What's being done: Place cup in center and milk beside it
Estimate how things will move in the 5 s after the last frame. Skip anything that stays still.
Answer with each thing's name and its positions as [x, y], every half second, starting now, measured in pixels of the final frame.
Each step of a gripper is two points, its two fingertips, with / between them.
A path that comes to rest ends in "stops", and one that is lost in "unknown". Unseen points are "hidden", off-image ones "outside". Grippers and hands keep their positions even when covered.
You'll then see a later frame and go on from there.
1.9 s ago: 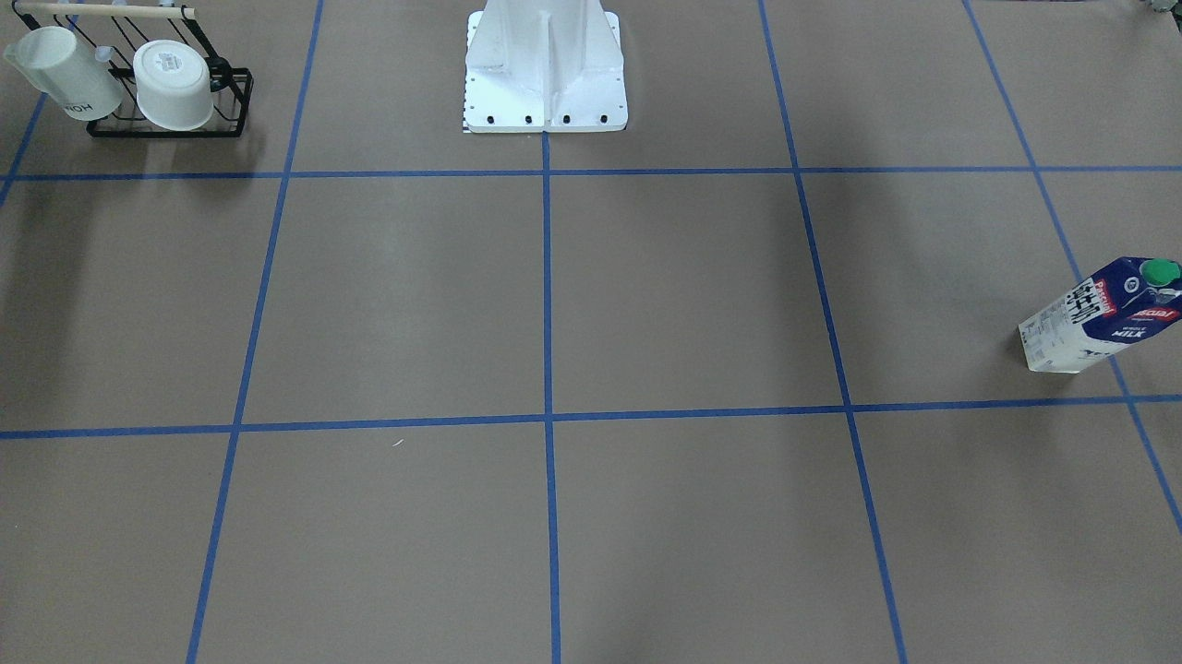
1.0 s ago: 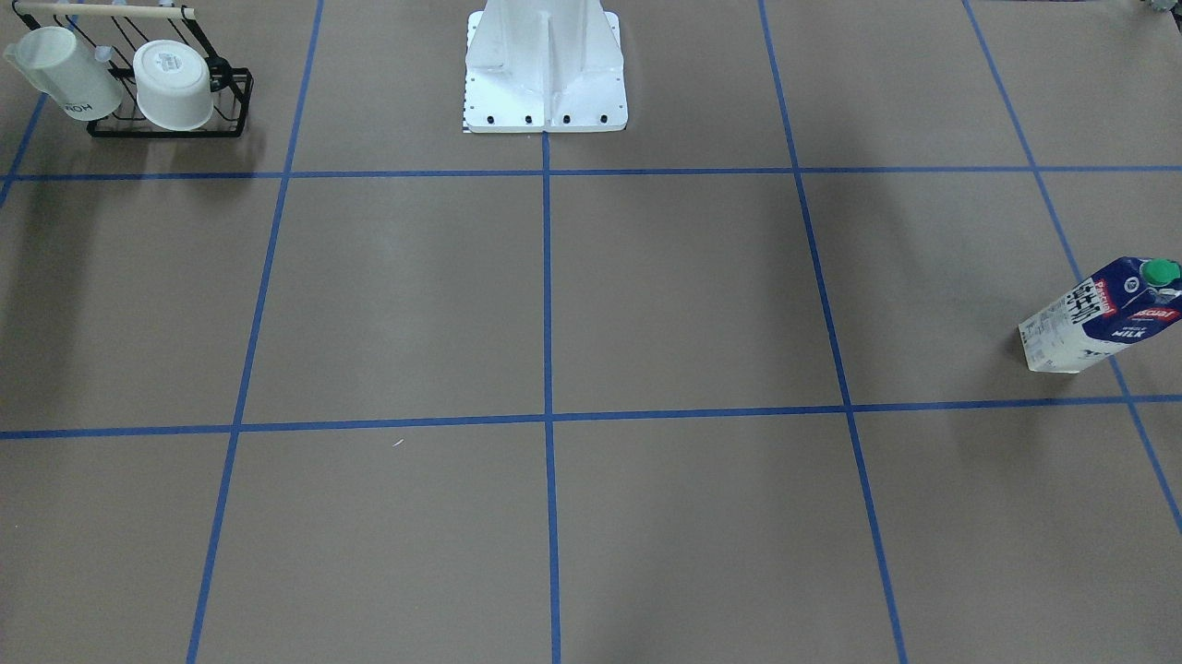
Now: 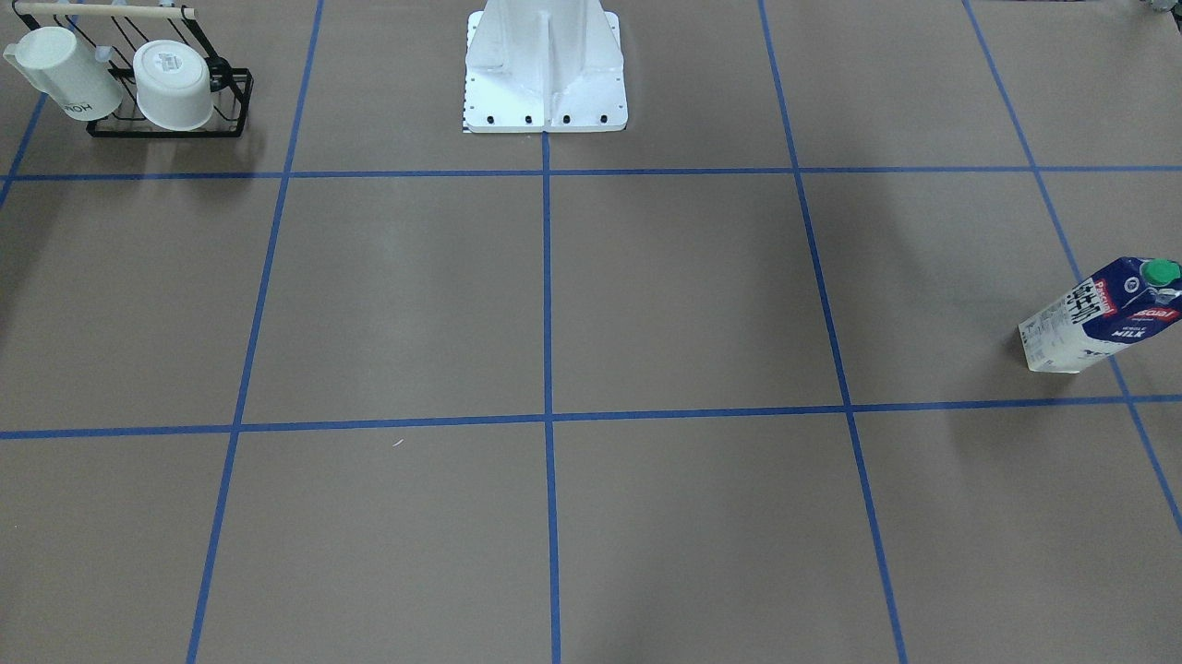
white mug: hidden hidden hidden hidden hidden hidden hidden hidden hidden [179, 369] [357, 330]
left gripper: outside outside outside outside outside outside outside outside outside [132, 343]/[119, 352] [326, 297]/[314, 305]

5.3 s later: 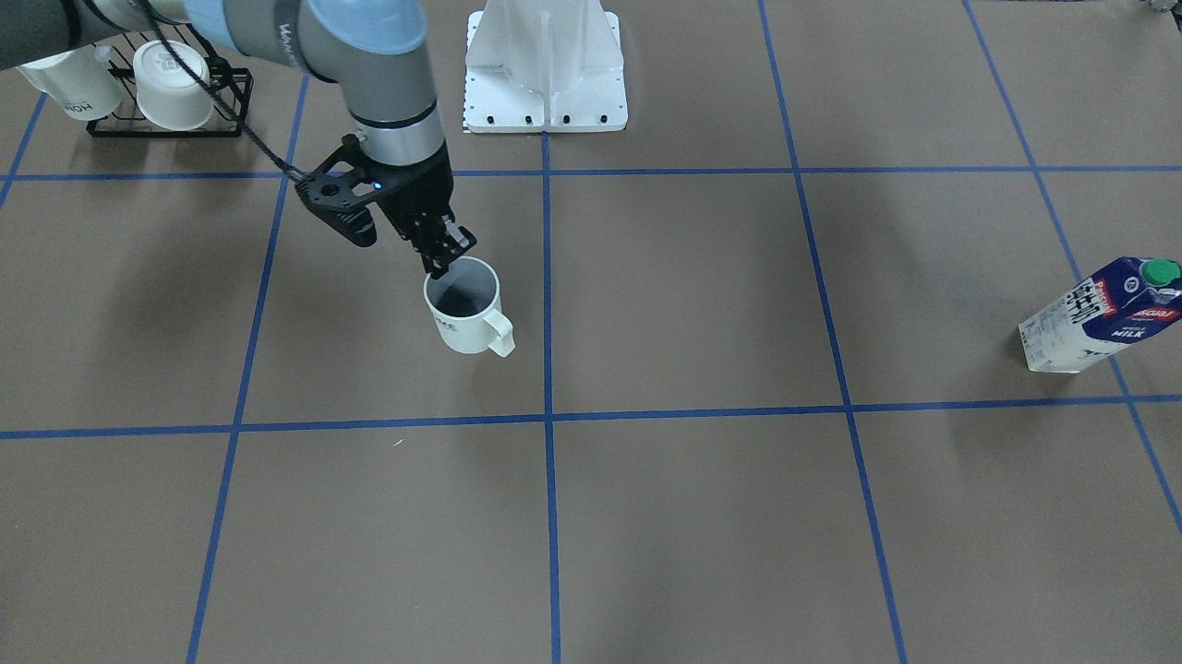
white mug: [467, 306] [518, 297] [550, 290] stops
left gripper: [445, 269]/[434, 277] [506, 261]/[494, 264] [545, 256]/[531, 254] [547, 255]/[527, 246] [548, 255]/[524, 239] [519, 268]/[469, 239] [350, 308]/[268, 284] [135, 354]/[31, 345] outside outside outside

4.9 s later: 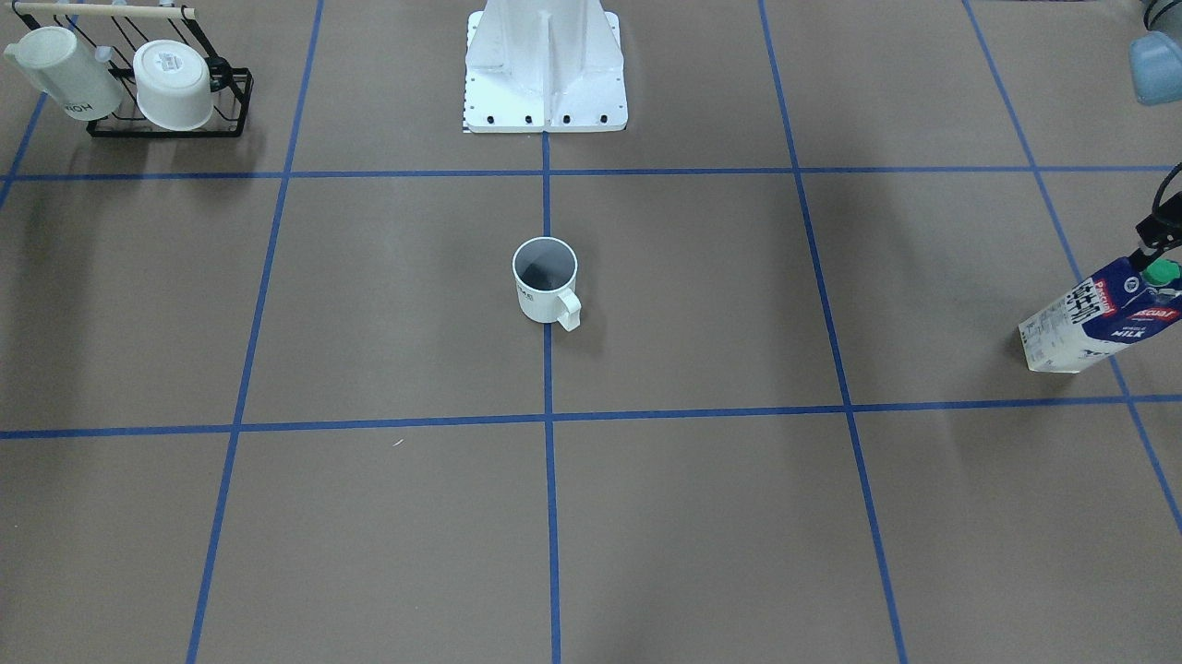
blue and white milk carton: [1099, 315] [1099, 315] [1099, 315] [1099, 315] [1099, 315] [1092, 308] [1085, 300] [1077, 292] [975, 298] [807, 281] [691, 264]
right gripper: [1136, 266]/[1180, 267] [1124, 278]/[1180, 280] [1117, 287]/[1179, 287] [1114, 294]/[1173, 292] [1110, 302]/[1168, 297] [1106, 294]/[1160, 288] [1101, 285]/[1153, 278] [1096, 276]/[1146, 268] [989, 279]/[1039, 272] [811, 260]/[858, 254] [686, 242]/[729, 237]

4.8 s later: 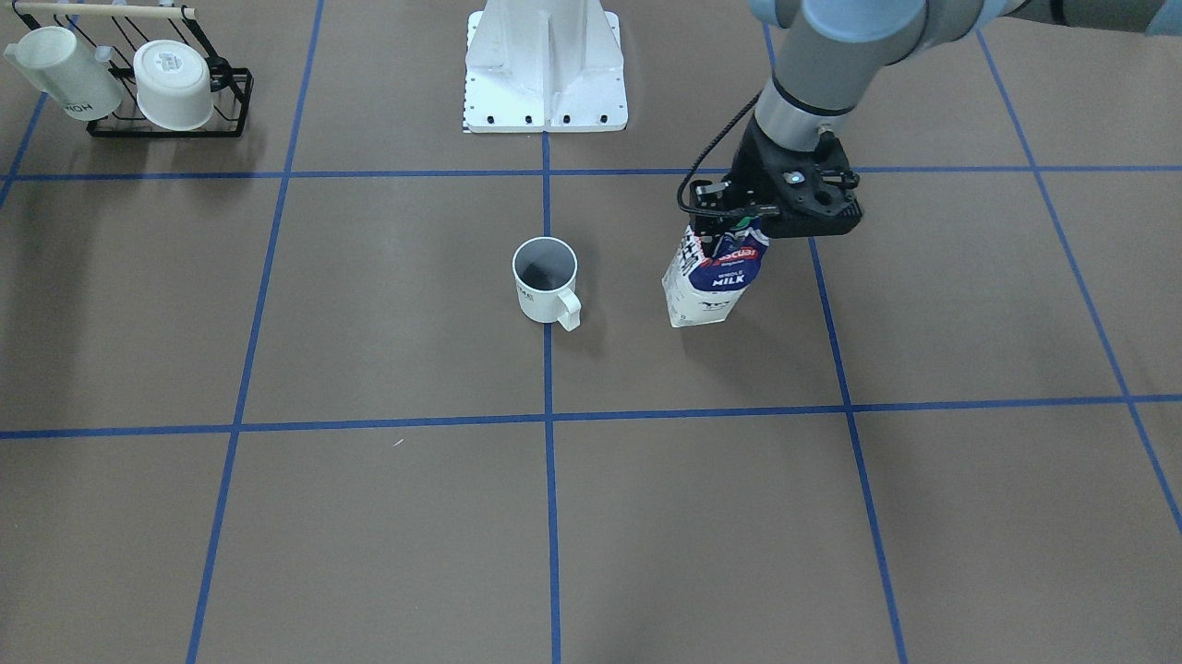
blue and white milk carton: [713, 269] [667, 258] [636, 251] stops
right gripper: [711, 247]/[755, 242] [658, 237]/[700, 233] [627, 227]/[673, 224] [633, 216]/[696, 215] [640, 205]/[718, 206] outside outside outside outside outside outside

